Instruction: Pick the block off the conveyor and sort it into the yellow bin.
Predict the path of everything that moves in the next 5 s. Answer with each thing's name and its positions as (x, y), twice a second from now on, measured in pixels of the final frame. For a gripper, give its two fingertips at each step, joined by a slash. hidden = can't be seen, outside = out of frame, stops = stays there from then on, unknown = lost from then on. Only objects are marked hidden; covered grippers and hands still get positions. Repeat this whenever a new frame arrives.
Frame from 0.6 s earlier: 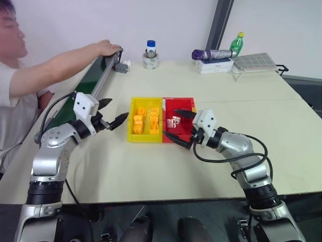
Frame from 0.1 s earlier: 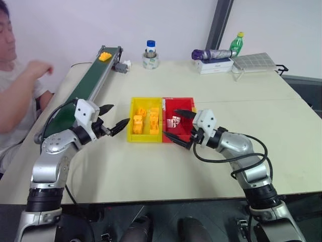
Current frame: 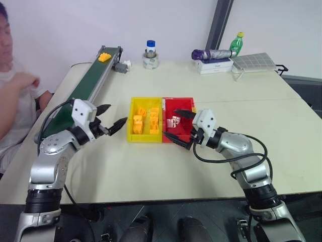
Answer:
yellow toy block: (104, 57) (101, 62) (98, 68) (94, 74) (89, 81) (85, 88) (78, 97) (73, 105) (74, 113) (104, 115) (134, 118)
left gripper: (111, 105)/(127, 117) (80, 112)/(101, 118) (49, 119)/(74, 119) (41, 116)/(67, 115) (42, 112)/(67, 113) (43, 105)/(67, 109) (57, 98)/(77, 103) (59, 100)/(78, 105) (69, 107)/(85, 111) (100, 103)/(115, 107) (130, 98)/(145, 102)

